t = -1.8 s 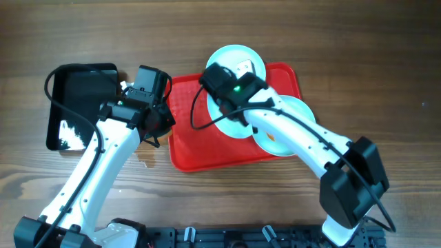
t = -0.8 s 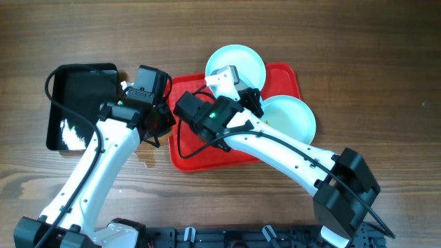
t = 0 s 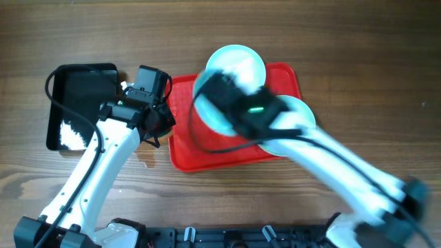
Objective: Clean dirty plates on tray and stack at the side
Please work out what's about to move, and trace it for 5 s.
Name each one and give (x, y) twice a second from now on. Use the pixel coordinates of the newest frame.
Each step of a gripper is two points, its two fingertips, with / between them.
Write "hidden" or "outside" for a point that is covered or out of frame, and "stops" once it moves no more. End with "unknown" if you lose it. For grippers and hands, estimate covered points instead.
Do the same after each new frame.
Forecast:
light blue plate: (225, 102) (236, 88) (259, 94) (256, 103) (264, 74) (267, 74) (302, 66) (336, 58) (347, 73) (345, 83) (344, 84)
robot's right gripper: (257, 96)/(257, 96) (272, 92)/(272, 92) (288, 90)/(288, 90) (285, 101)/(285, 101) (289, 74)/(289, 74) (292, 71)/(293, 71) (275, 80)/(276, 80) (370, 74)/(370, 74) (376, 95)/(376, 95) (358, 82)/(370, 93) (262, 72)/(275, 75)

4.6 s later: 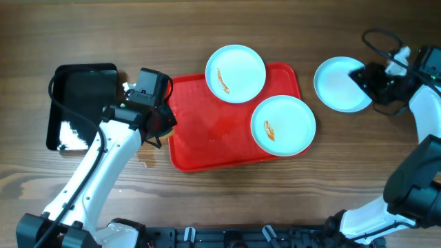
light blue plate: (236, 74) (236, 74) (236, 74) (236, 74) (229, 77) (213, 93) (203, 114) (205, 125) stops
orange and green sponge: (165, 133) (165, 133) (165, 132) (165, 132) (165, 132) (165, 132) (167, 130) (172, 127) (185, 129) (196, 135) (204, 140)
robot's left gripper: (159, 122)/(159, 122) (159, 121)/(159, 121) (159, 121)/(159, 121) (159, 121)/(159, 121) (159, 120)/(159, 120) (160, 119)/(160, 119) (160, 118)/(160, 118) (169, 114)/(169, 114) (185, 117)/(185, 117) (206, 127)/(206, 127) (207, 131)/(207, 131)
robot's right gripper: (348, 72)/(357, 82) (247, 77)/(264, 79) (256, 60)/(273, 61) (259, 69)/(266, 68) (258, 72)/(259, 72) (236, 95)/(236, 95) (234, 116)/(235, 116) (234, 124)/(234, 124) stops

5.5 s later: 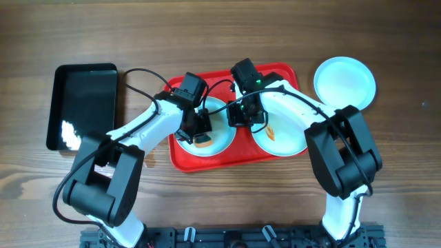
orange and green sponge: (203, 141) (192, 137) (188, 126) (197, 127) (207, 129) (206, 130) (205, 131) (203, 132) (200, 128) (196, 124) (194, 122)
robot's left gripper: (204, 132)/(204, 132) (190, 129)/(190, 129) (177, 117)/(177, 117) (195, 117)/(195, 117) (207, 119)/(207, 119) (176, 126)/(176, 126) (168, 108)/(169, 108) (201, 120)/(201, 120) (197, 134)/(197, 134) (172, 128)/(172, 128) (163, 109)/(163, 109)

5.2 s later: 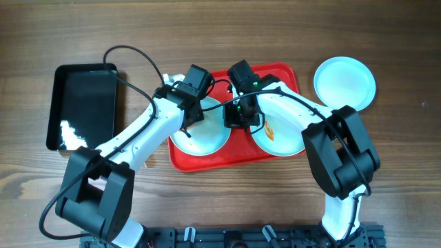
light blue plate: (200, 126) (200, 126) (200, 126) (200, 126) (200, 126) (202, 113) (215, 92) (237, 70) (227, 80) (216, 92) (208, 105)
orange and green sponge: (194, 121) (204, 135) (195, 133) (190, 131) (185, 130) (176, 131) (170, 134) (171, 136) (172, 136) (174, 136) (185, 137)
robot's left gripper: (183, 115)/(184, 115) (203, 125)/(203, 125) (189, 125)/(189, 125) (173, 125)/(173, 125) (165, 120)/(166, 120) (166, 115)/(166, 115) (163, 122)/(163, 122) (168, 125)/(168, 125) (169, 126)/(169, 126) (169, 127)/(169, 127) (184, 121)/(184, 121)
robot's right gripper: (229, 126)/(230, 127) (229, 126)/(230, 126) (229, 126)/(230, 126) (229, 127)/(229, 127) (229, 127)/(229, 127) (228, 124)/(228, 124) (241, 78)/(241, 78) (265, 65)/(265, 65) (256, 64)/(256, 64) (245, 90)/(246, 90) (230, 116)/(231, 116)

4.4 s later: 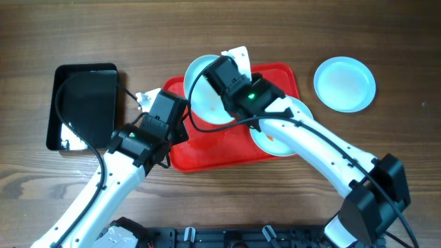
light blue plate: (217, 90) (210, 102) (203, 115) (203, 116) (200, 117) (197, 118) (197, 118) (197, 118) (200, 115) (214, 100) (228, 85)
orange and green sponge: (172, 136) (183, 137) (193, 138) (202, 136) (197, 131) (192, 125) (197, 122) (203, 120) (206, 119) (196, 124) (186, 129)
robot's left gripper: (169, 127)/(169, 127) (182, 119)/(182, 119) (189, 130)/(189, 130) (200, 126)/(200, 126) (188, 131)/(188, 131) (171, 125)/(171, 125) (198, 123)/(198, 123) (196, 130)/(197, 129) (166, 115)/(166, 115) (164, 92)/(164, 92) (167, 117)/(167, 117)
robot's right gripper: (245, 84)/(245, 84) (233, 112)/(233, 112) (229, 115)/(230, 115) (232, 114)/(232, 114) (229, 116)/(229, 116) (227, 117)/(227, 117) (227, 117)/(227, 117) (227, 117)/(228, 117) (227, 117)/(227, 117) (228, 116)/(228, 116) (246, 78)/(247, 78)

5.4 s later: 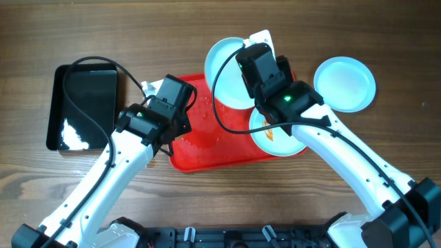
light blue plate: (240, 73) (251, 68) (262, 63) (263, 65) (230, 89) (312, 65) (348, 66) (345, 79) (344, 84) stops
robot's right gripper: (269, 63)/(269, 63) (270, 48)/(271, 48) (279, 48)/(279, 48) (280, 53)/(280, 52) (258, 77)/(259, 77) (356, 70)/(356, 70) (378, 79)/(378, 79) (368, 91)/(373, 95) (366, 71)/(379, 81) (306, 109)/(320, 116) (309, 113)/(323, 118)

